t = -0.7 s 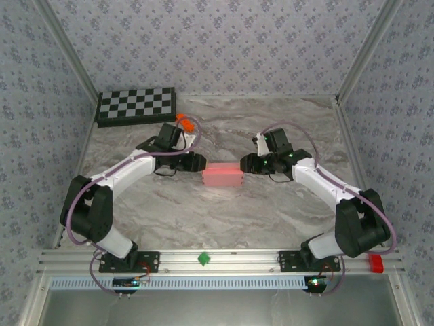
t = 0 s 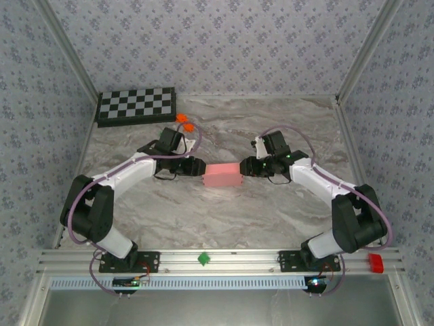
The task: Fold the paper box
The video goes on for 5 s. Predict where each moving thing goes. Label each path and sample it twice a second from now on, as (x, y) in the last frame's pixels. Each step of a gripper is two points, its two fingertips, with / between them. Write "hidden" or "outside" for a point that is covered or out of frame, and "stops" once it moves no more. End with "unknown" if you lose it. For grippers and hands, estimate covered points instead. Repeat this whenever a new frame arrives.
pink paper box: (222, 175) (223, 174) (223, 174) (224, 174) (224, 174) (224, 175) (223, 168) (222, 159) (221, 150) stops
robot's left gripper: (197, 171)/(205, 171) (197, 171)/(205, 171) (199, 155)/(210, 156) (208, 150)/(223, 163) (216, 160)/(222, 178) (221, 167)/(223, 180) (220, 169)/(222, 177) (216, 155)/(218, 164) (216, 143)/(218, 152) (217, 144)/(219, 154) (217, 143)/(219, 155)
robot's right gripper: (242, 170)/(249, 171) (241, 168)/(248, 168) (242, 162)/(250, 162) (261, 165)/(270, 167) (265, 169)/(274, 171) (266, 170)/(275, 172) (266, 170)/(275, 173) (266, 172)/(275, 175) stops

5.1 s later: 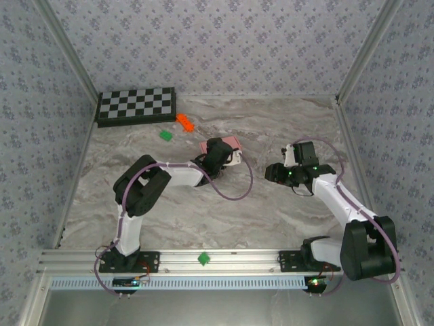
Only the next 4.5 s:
robot's left gripper: (217, 142)/(219, 156) (217, 145)/(220, 165) (215, 143)/(221, 166) (175, 124)/(195, 140) (134, 146)/(159, 148) (120, 162)/(145, 161) (123, 158)/(147, 157) stops
robot's right gripper: (267, 175)/(275, 177) (267, 175)/(275, 178) (267, 176)/(275, 179) (277, 173)/(286, 176) (295, 167)/(305, 170) (302, 163)/(315, 167) (298, 157)/(313, 159) (295, 153)/(309, 154) (288, 155)/(310, 156) (288, 155)/(311, 156)

